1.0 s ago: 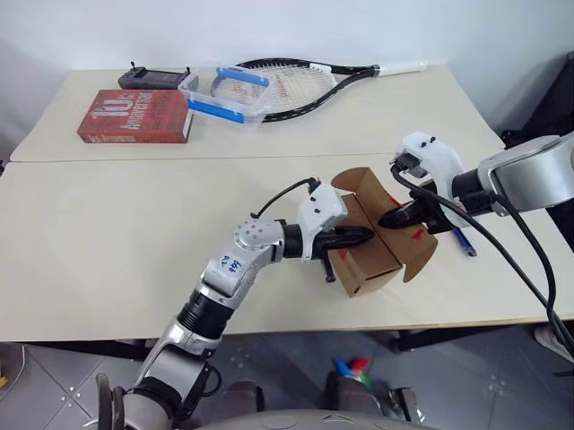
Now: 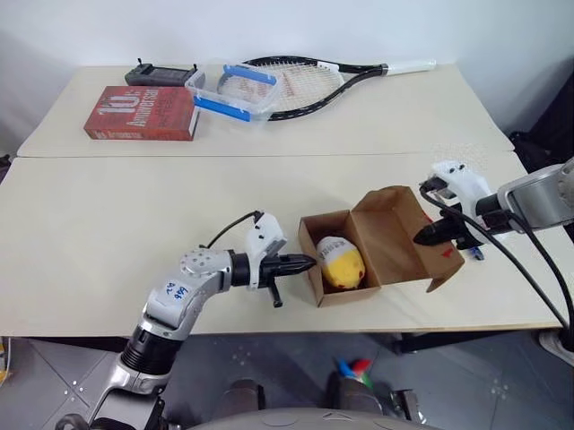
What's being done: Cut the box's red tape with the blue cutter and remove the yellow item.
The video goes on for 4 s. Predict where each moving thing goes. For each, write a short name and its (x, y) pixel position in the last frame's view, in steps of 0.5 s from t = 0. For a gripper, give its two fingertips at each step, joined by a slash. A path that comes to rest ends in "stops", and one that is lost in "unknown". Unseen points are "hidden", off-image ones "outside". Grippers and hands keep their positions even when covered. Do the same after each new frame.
brown cardboard box: (370, 247) (365, 245) (361, 241) (361, 240) (361, 240) (367, 239) (366, 238) (357, 237) (357, 237)
yellow and white toy: (340, 262) (336, 262) (330, 261) (329, 261) (329, 261) (333, 254) (309, 201) (138, 228) (122, 239)
left gripper: (317, 262)/(316, 260) (255, 269)/(249, 257) (180, 279)/(167, 256) (215, 257)/(208, 220) (319, 267)/(313, 241) (344, 258)/(338, 242) (319, 195)/(307, 190) (145, 221)/(127, 219) (135, 234)/(111, 223)
right gripper: (413, 241)/(415, 238) (431, 224)/(436, 207) (458, 199)/(467, 163) (437, 266)/(436, 210) (449, 300)/(465, 243) (445, 302)/(470, 247) (416, 281)/(439, 227) (347, 265)/(357, 214) (348, 259)/(359, 211)

